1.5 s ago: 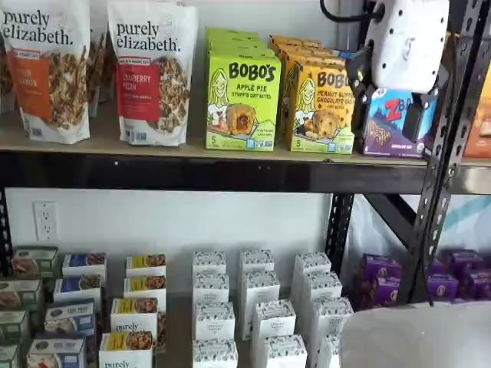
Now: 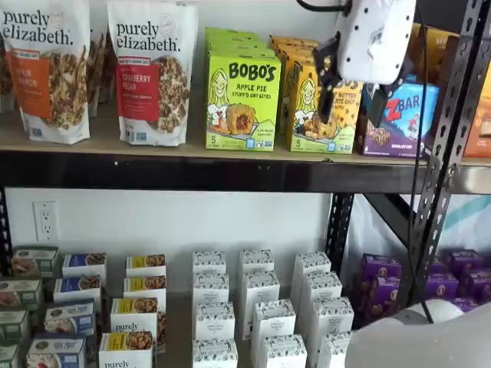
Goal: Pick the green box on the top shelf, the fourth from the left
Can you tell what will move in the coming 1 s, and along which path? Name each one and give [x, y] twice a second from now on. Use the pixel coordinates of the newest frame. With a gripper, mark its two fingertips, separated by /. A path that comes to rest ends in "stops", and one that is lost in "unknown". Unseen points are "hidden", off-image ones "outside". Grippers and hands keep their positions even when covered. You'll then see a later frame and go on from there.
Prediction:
white gripper with black fingers: [324, 122]/[376, 127] [302, 117]/[352, 120] [288, 113]/[336, 116]

